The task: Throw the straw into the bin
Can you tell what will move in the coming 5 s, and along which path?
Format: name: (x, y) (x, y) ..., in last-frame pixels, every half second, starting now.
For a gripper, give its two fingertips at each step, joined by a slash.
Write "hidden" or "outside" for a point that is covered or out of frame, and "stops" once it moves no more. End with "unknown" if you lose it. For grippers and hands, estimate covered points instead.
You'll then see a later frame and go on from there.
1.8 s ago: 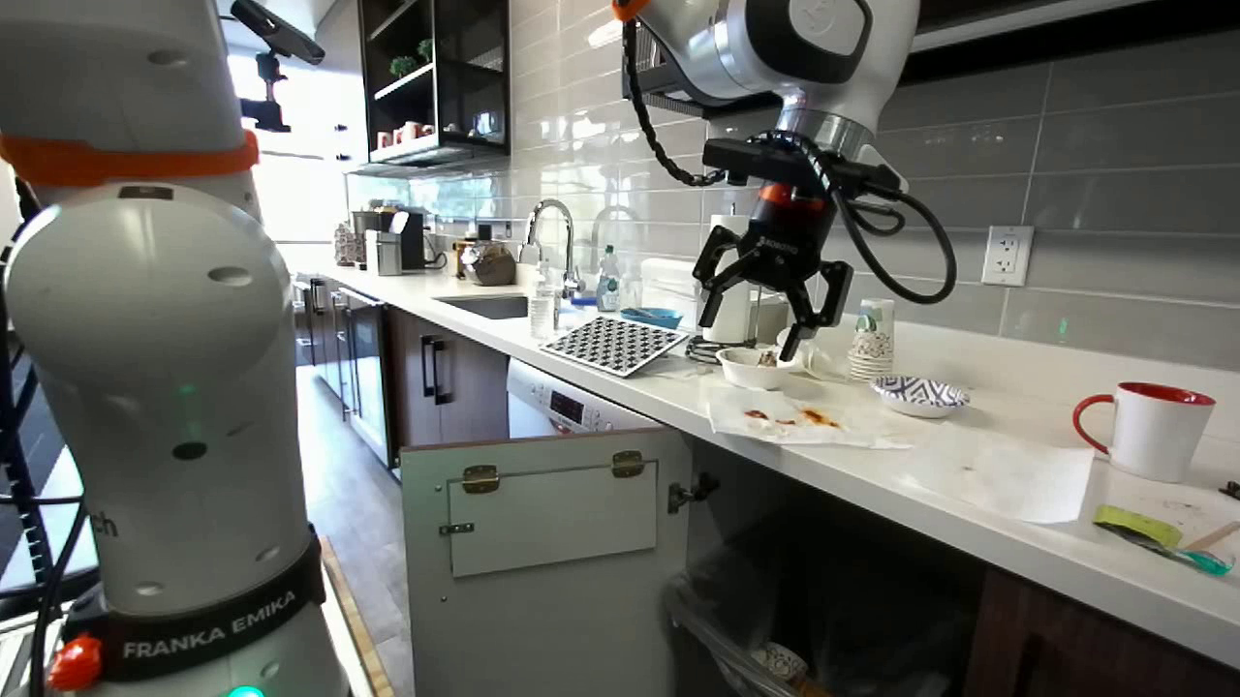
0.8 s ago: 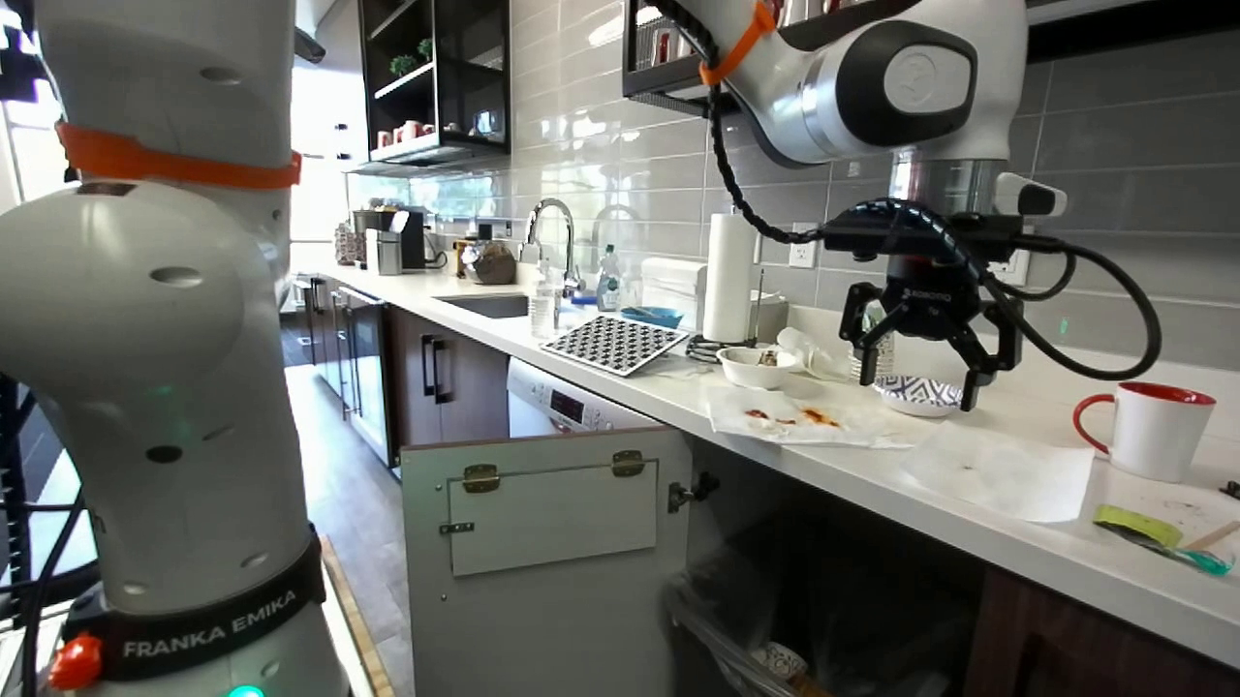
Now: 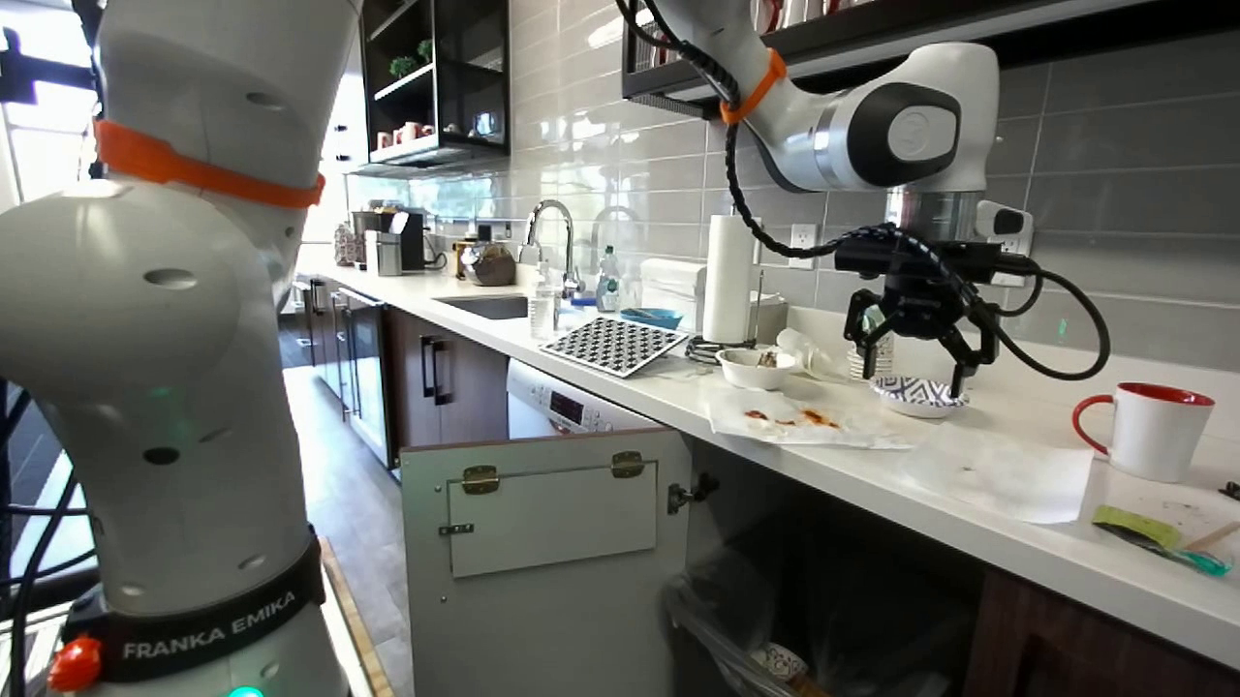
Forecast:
green packet: (1137, 525) (1137, 525) (1137, 525) (1137, 525) (1137, 525) (1137, 525) (1137, 525) (1133, 524) (1104, 511) stops
teal-handled scissors: (1170, 552) (1170, 552) (1170, 552) (1170, 552) (1170, 552) (1170, 552) (1170, 552) (1165, 550) (1125, 527) stops
gripper: (954, 395)/(872, 378) (1086, 416)/(991, 401) (1196, 462)/(1088, 439) (1215, 489)/(1109, 462) (1236, 500)/(1131, 471) outside/(1146, 489) outside/(1157, 505) (1227, 541)/(1183, 525) (1207, 535)/(1203, 534) (1231, 526)/(1227, 524) outside/(1238, 451)

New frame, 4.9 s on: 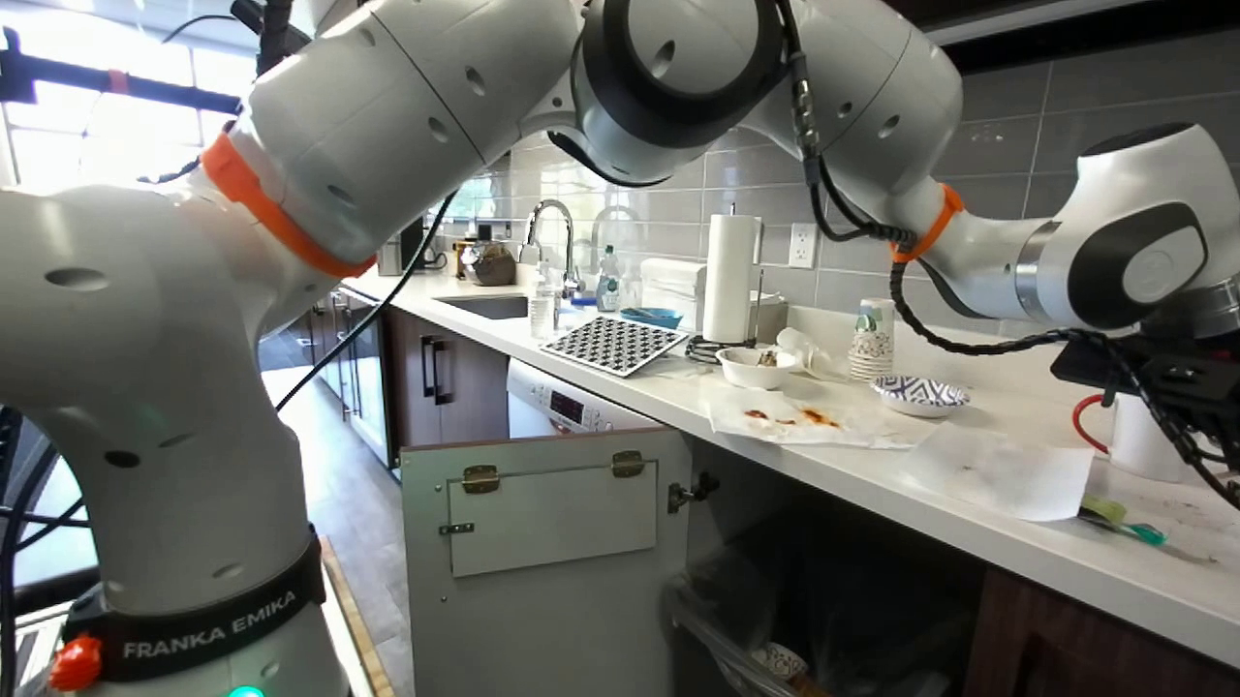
pale straw: hidden (1186, 444) (1119, 455) (1010, 484) (954, 515) (916, 527) (796, 570) (747, 615) (759, 618) hidden hidden
gripper: outside (1197, 441)/(1194, 440) (1132, 447)/(1128, 447) (1010, 478)/(1006, 478) (954, 509)/(951, 508) (922, 524)/(919, 523) (791, 570)/(788, 569) (749, 618)/(747, 616) (773, 608)/(771, 607) (790, 599)/(788, 597) (784, 603)/(782, 601)

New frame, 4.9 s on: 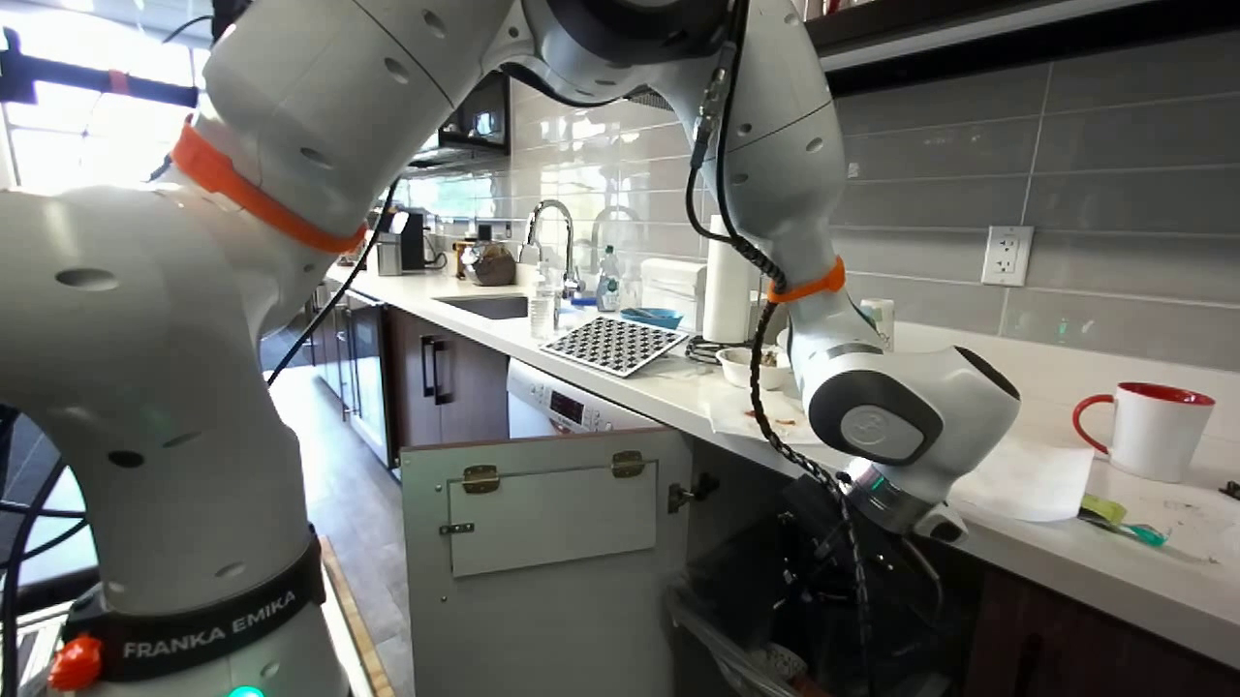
gripper: (786, 601)/(785, 600) (775, 619)/(775, 617) (793, 605)/(792, 603) (784, 601)/(784, 599) (789, 600)/(789, 598) (809, 606)/(809, 604) (822, 607)/(822, 605) (835, 625)/(835, 590) (838, 654)/(841, 587) (789, 656)/(795, 585) (734, 692)/(738, 608)

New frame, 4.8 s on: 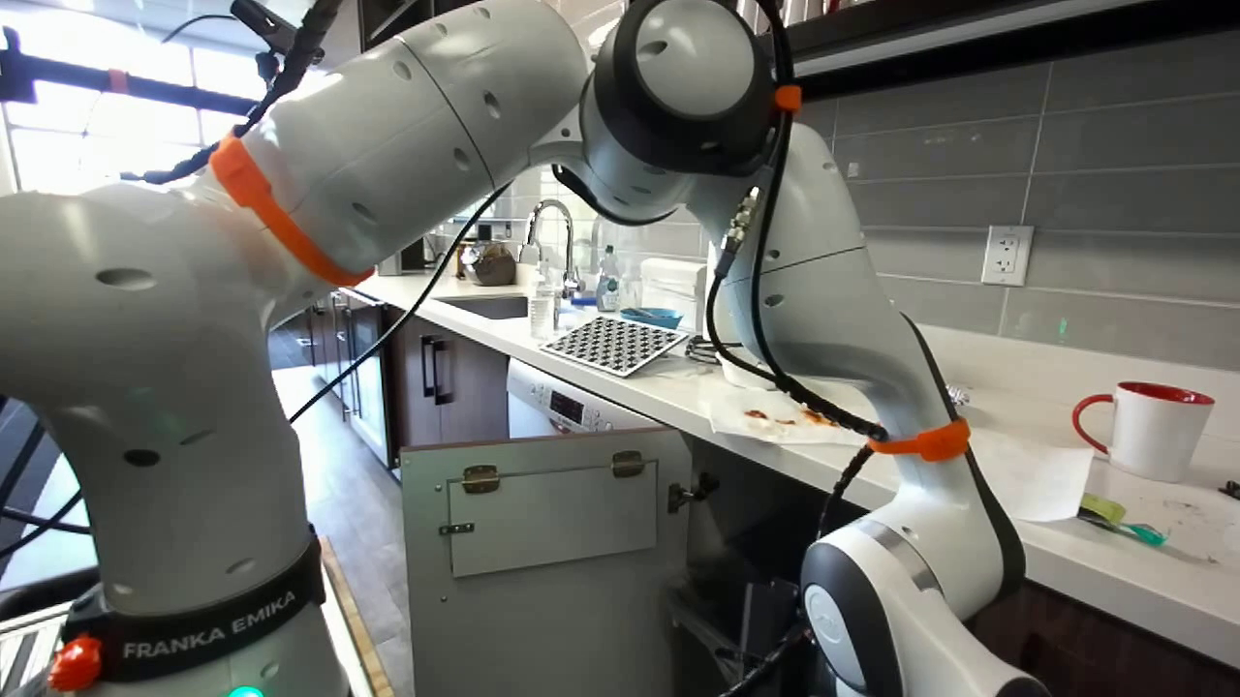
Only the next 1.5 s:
gripper: (749, 683)/(756, 604) (738, 684)/(728, 597) (777, 637)/(728, 562) (846, 535)/(762, 499)

